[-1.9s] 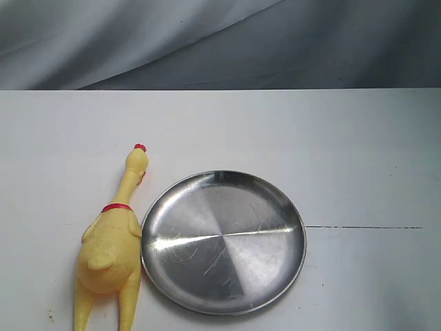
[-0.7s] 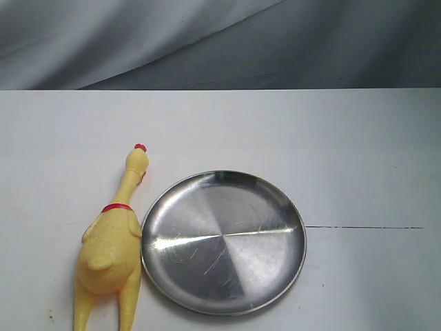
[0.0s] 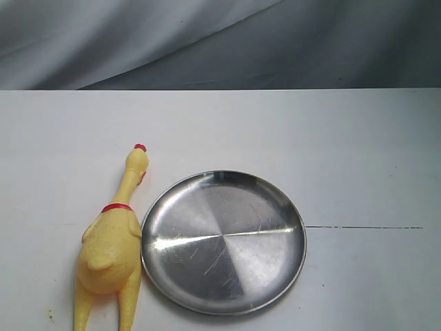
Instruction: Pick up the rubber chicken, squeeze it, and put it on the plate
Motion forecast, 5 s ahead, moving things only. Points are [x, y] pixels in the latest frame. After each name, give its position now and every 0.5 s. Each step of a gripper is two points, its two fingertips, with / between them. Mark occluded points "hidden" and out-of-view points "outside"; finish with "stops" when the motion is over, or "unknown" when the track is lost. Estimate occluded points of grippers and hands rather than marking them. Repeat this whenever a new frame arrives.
robot's left gripper: outside outside outside outside outside [18, 224]/[29, 220] [23, 277]/[64, 276] [52, 302]/[94, 305] [54, 305]/[99, 313] [60, 301]/[104, 308] [79, 301]/[123, 309]
robot's right gripper: outside outside outside [393, 140]/[393, 140] [386, 168]/[386, 168] [386, 158]/[386, 158] [388, 150]/[388, 150] [389, 144]/[389, 144] stops

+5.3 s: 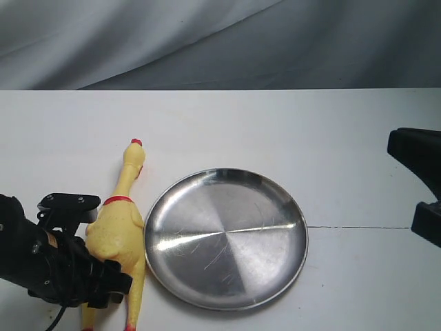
yellow rubber chicken: [117, 236] [116, 236] [113, 234] [108, 206] [102, 141] [129, 126] [165, 124] [199, 121] [206, 124] [211, 130] [214, 135]
robot's left gripper: [79, 299]/[122, 307] [78, 300]/[117, 309] [72, 298]/[104, 307] [72, 306]/[80, 308] [69, 192]/[75, 193] [120, 192]/[123, 193] [136, 189]/[139, 190] [170, 168]/[172, 169] [175, 176]/[177, 177] [183, 178]/[186, 179] [183, 181]/[186, 182]
robot's right gripper: [390, 143]/[390, 143] [390, 143]/[390, 143] [390, 143]/[390, 143] [390, 143]/[390, 143] [371, 155]/[371, 155] [300, 164]/[300, 164] [275, 104]/[275, 104] [256, 129]/[256, 130] [250, 90]/[272, 141] [226, 67]/[246, 124] [195, 81]/[214, 138]

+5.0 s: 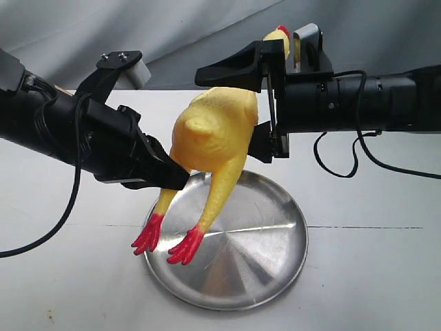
robot's right gripper: [195, 81]/[214, 138] [201, 102]/[209, 126] [201, 100]/[211, 130] [196, 79]/[215, 139] [201, 102]/[208, 126] [201, 103]/[208, 126] [195, 83]/[216, 141] [202, 102]/[209, 126] [195, 86]/[216, 144] [219, 68]/[232, 131] [287, 101]/[293, 123]

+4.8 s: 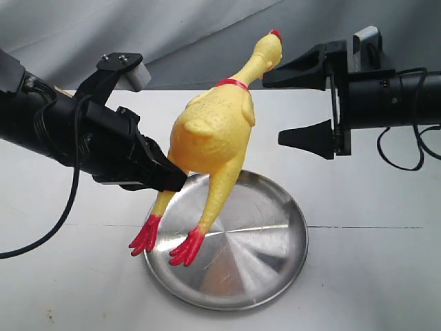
yellow rubber chicken: [212, 135] [207, 124] [209, 172] [223, 204] [220, 219] [219, 224] [220, 227] stops
robot's left gripper: [182, 182]/[183, 183] [179, 172]/[181, 172] [193, 210]/[195, 211] [204, 241]/[206, 241] [197, 259]/[200, 260] [176, 275]/[211, 286] [128, 176]/[129, 176] outside outside stops
robot's right gripper: [262, 86]/[277, 137] [308, 106]/[308, 106] [380, 46]/[380, 46] [378, 62]/[378, 62] [377, 63]/[377, 63] [377, 64]/[377, 64] [385, 90]/[385, 90] outside outside stops

